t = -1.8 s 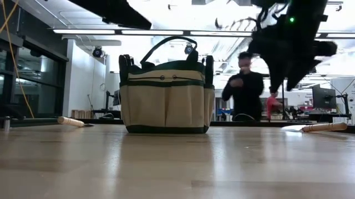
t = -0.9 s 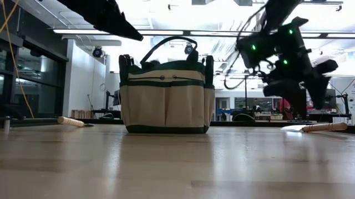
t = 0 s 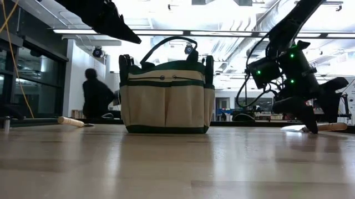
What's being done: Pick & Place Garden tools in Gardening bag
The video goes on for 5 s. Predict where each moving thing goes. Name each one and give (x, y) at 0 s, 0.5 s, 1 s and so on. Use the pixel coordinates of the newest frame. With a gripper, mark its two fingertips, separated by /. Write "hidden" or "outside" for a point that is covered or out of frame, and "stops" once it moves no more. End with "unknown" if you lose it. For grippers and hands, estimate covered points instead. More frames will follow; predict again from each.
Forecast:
narrow trowel with wooden handle: (314, 127) (314, 127) (314, 127) (310, 128) (304, 127) (302, 100) (281, 65) (254, 35) (223, 18) (204, 8) hidden
robot's left gripper: (140, 41)/(139, 41) (140, 42)/(139, 41) (138, 44)/(137, 44) (137, 46)/(136, 45) (137, 46)/(136, 45) (137, 45)/(136, 45) (137, 45)/(137, 45) (143, 38)/(141, 34) (149, 27)/(146, 19) (152, 17)/(149, 5) outside
robot's right gripper: (321, 132)/(338, 122) (322, 135)/(336, 128) (322, 136)/(332, 132) (319, 137)/(328, 134) (321, 135)/(324, 134) (329, 109)/(331, 107) (295, 74)/(297, 74) (256, 40)/(257, 42) outside (199, 6)/(199, 3) outside

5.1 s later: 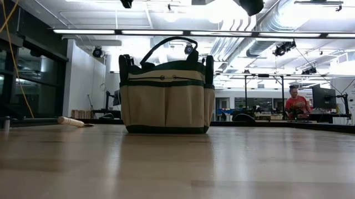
narrow trowel with wooden handle: hidden hidden hidden hidden hidden (159, 2) (158, 7) (156, 18) (138, 27) (140, 34) (143, 42)
robot's left gripper: outside outside (167, 1)/outside (174, 7)/outside (182, 4)/outside outside (177, 1)/outside (169, 14)/(170, 9) (145, 19)/(149, 17) (146, 28)/(150, 27) (148, 35)/(153, 34)
robot's right gripper: outside outside outside outside (169, 2)/outside (172, 4)/outside (172, 5)/outside (194, 10)/outside (205, 11)/(216, 4) stops

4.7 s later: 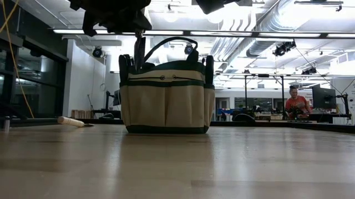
narrow trowel with wooden handle: (141, 38) (144, 44) (146, 50) (145, 55) (144, 62) (143, 71) (141, 80) (139, 83) (137, 83) (134, 83) (134, 83)
robot's left gripper: (145, 29)/(149, 27) (149, 37)/(153, 36) (150, 45)/(154, 44) (152, 49)/(156, 49) (149, 57)/(153, 57) (148, 58)/(156, 59) (145, 52)/(154, 55) (144, 50)/(153, 53) (142, 46)/(155, 50) (142, 48)/(158, 51) (134, 40)/(150, 48)
robot's right gripper: (204, 11)/(217, 5) (204, 12)/(217, 6) (204, 12)/(217, 7) (204, 12)/(217, 8) (204, 12)/(218, 8) (205, 13)/(218, 9) (208, 14)/(221, 9) stops

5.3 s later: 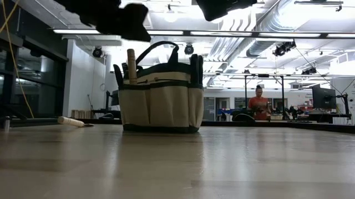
wide trowel with wooden handle: (75, 122) (75, 122) (75, 122) (75, 122) (75, 122) (76, 122) (77, 122) (78, 123) (80, 112) (83, 84) (96, 57)
robot's left gripper: (133, 34)/(149, 39) (114, 43)/(128, 41) (81, 80)/(96, 82) (66, 104)/(81, 107) (60, 120)/(75, 121) (62, 122)/(73, 123) (63, 124)/(71, 125) (63, 127)/(70, 128) (63, 126)/(66, 126) (65, 90)/(68, 90) (77, 56)/(79, 56)
robot's right gripper: (209, 16)/(222, 11) (211, 19)/(225, 14) (211, 19)/(225, 14) (211, 19)/(225, 14) (211, 19)/(225, 14) (211, 19)/(225, 14) (210, 19)/(224, 14) (210, 19)/(224, 15) (210, 19)/(224, 15) (205, 21)/(218, 17) (185, 9)/(195, 5)

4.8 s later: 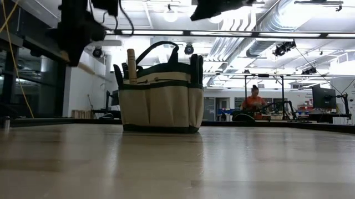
wide trowel with wooden handle: (85, 68) (111, 42) (150, 16) (170, 4) (176, 4) (179, 3) (181, 4) (182, 7) (184, 9) (185, 10) (197, 3)
robot's left gripper: (69, 67)/(71, 67) (92, 44)/(94, 42) (133, 21)/(134, 16) (153, 5)/outside (157, 9)/(158, 2) (162, 8)/(163, 1) (163, 8)/(164, 1) (164, 8)/(165, 1) (165, 13)/outside (156, 9)/outside outside
robot's right gripper: (194, 20)/(205, 16) outside (158, 11)/outside (164, 18)/outside (163, 9)/outside (164, 17)/outside (167, 13)/(167, 4) (169, 12)/(169, 7) (171, 13)/(171, 8) (173, 15)/(173, 10) outside

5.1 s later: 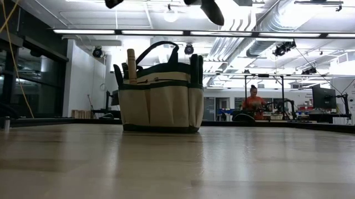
wide trowel with wooden handle: (200, 2) (186, 13) (172, 24) (158, 35) (155, 41) (155, 46) (156, 54) (159, 59) (160, 61) (162, 61) (163, 61)
robot's left gripper: outside (128, 7)/outside (118, 19)/(114, 11) (108, 23)/(101, 14) (94, 18)/(82, 7) (92, 31)/(80, 19) (92, 32)/(80, 21) (92, 34)/(80, 23) (92, 37)/(81, 26) stops
robot's right gripper: outside outside outside (148, 20)/(153, 22) (143, 28)/(148, 29) (143, 33)/(147, 34) (141, 44)/(145, 44) (148, 50)/(153, 50) (149, 50)/(157, 49) (155, 42)/(163, 42) (156, 45)/(164, 44)

